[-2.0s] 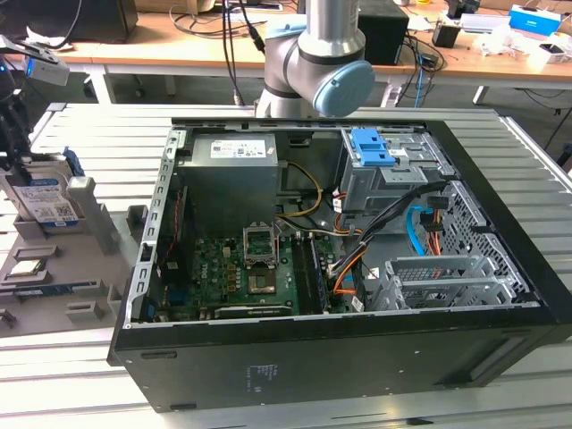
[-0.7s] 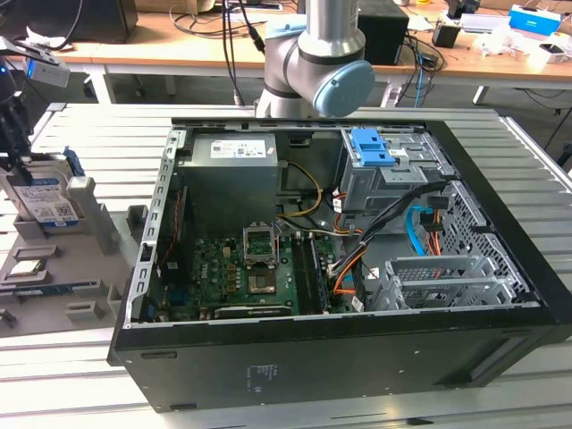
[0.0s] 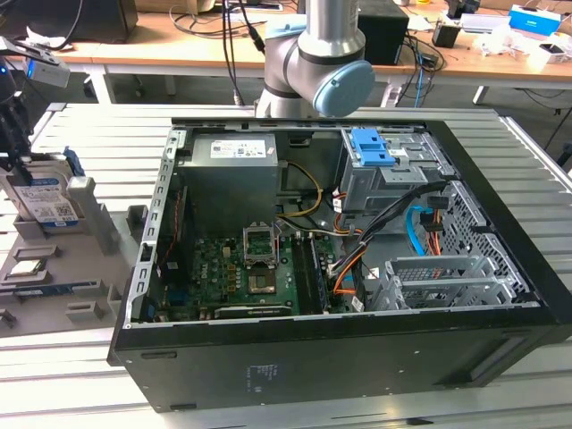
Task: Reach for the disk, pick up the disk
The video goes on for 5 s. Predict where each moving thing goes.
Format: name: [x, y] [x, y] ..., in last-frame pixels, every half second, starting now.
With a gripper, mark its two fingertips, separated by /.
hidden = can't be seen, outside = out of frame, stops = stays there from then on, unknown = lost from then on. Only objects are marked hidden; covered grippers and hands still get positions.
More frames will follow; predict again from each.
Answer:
hard disk in blue caddy: [52, 197] [50, 192] [47, 187] [45, 182] [42, 176] [40, 171] [37, 165] [35, 161] [33, 157] [31, 152] [27, 143]
black robot gripper: [21, 183]/[28, 172] [19, 179]/[25, 168] [16, 175]/[22, 163] [13, 169]/[19, 157] [9, 163]/[16, 152] [6, 157]/[13, 146] [3, 151]/[10, 140] [2, 147]/[8, 136] [1, 142]/[6, 131] [0, 139]/[4, 128] outside

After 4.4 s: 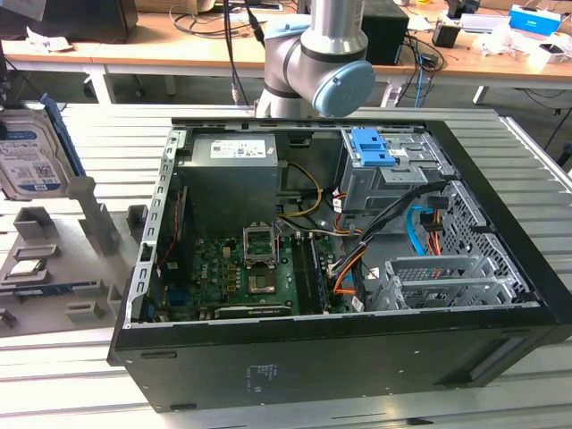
hard disk in blue caddy: [31, 154] [28, 144] [24, 135] [21, 126] [16, 118] [13, 112] [10, 105] [5, 97] [2, 90] [1, 78] [0, 67]

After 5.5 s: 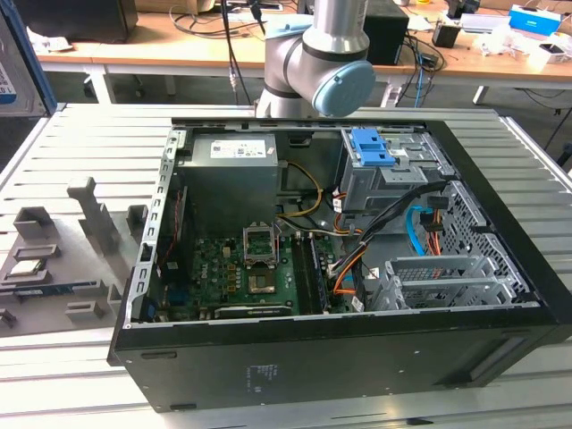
hard disk in blue caddy: [0, 55] [0, 54] [0, 52] [5, 50] [13, 50] [21, 49] [30, 48] [41, 48] [52, 48] [67, 49] [83, 50]
black robot gripper: outside outside outside outside outside outside outside outside [11, 19]/[20, 12] [29, 19]/[37, 12] [46, 19]/[55, 12]

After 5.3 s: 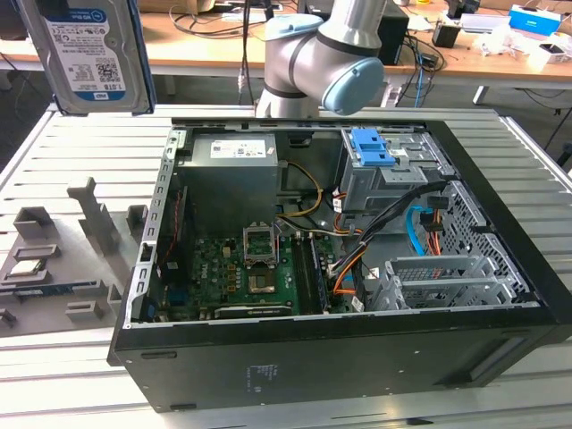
hard disk in blue caddy: [92, 50] [109, 51] [126, 52] [143, 52] [159, 52] [170, 52] [186, 52] [203, 53] [220, 53] [238, 54] [255, 55]
black robot gripper: [57, 20]/[65, 13] [76, 20]/[84, 13] [95, 21]/[102, 14] [114, 21]/[120, 14] [132, 21]/[137, 14] [144, 21]/[149, 14] [163, 22]/[167, 15] [182, 23]/[186, 16] [200, 24]/[203, 17] [221, 25]/[223, 18] [241, 25]/[242, 18]

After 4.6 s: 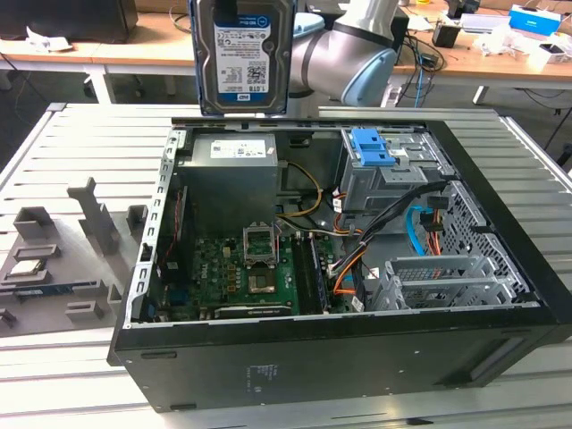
hard disk in blue caddy: [242, 55] [259, 55] [275, 55] [296, 55] [307, 56] [321, 56] [334, 57] [346, 57] [358, 57] [363, 58] [362, 60]
black robot gripper: [226, 25]/[228, 18] [245, 25]/[246, 18] [263, 26]/[263, 18] [286, 27]/[286, 20] [299, 27]/[298, 20] [314, 27]/[312, 20] [328, 28]/[326, 21] [341, 29]/[339, 22] [355, 30]/[352, 22] [361, 31]/[358, 24] [360, 33]/[357, 26]

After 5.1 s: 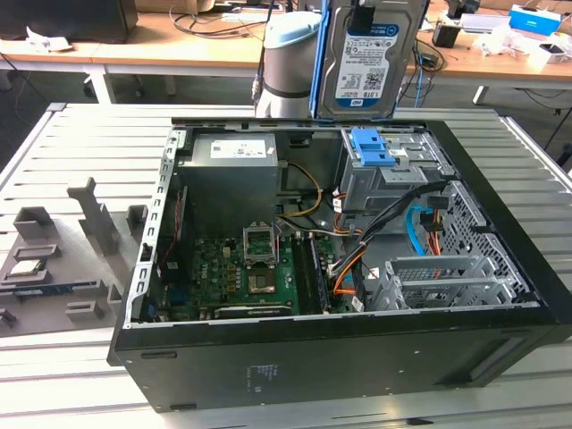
hard disk in blue caddy: [362, 61] [356, 68] [351, 73] [347, 76] [346, 89] [346, 101] [349, 110] [352, 117] [355, 124] [357, 130] [360, 137]
black robot gripper: [359, 33]/[357, 26] [353, 40]/[350, 33] [347, 46]/[344, 38] [342, 49]/[340, 41] [341, 63]/[339, 53] [342, 74]/[339, 64] [345, 83]/[343, 73] [348, 91]/[346, 80] [351, 97]/[348, 86] [354, 104]/[351, 92] [357, 111]/[353, 98]

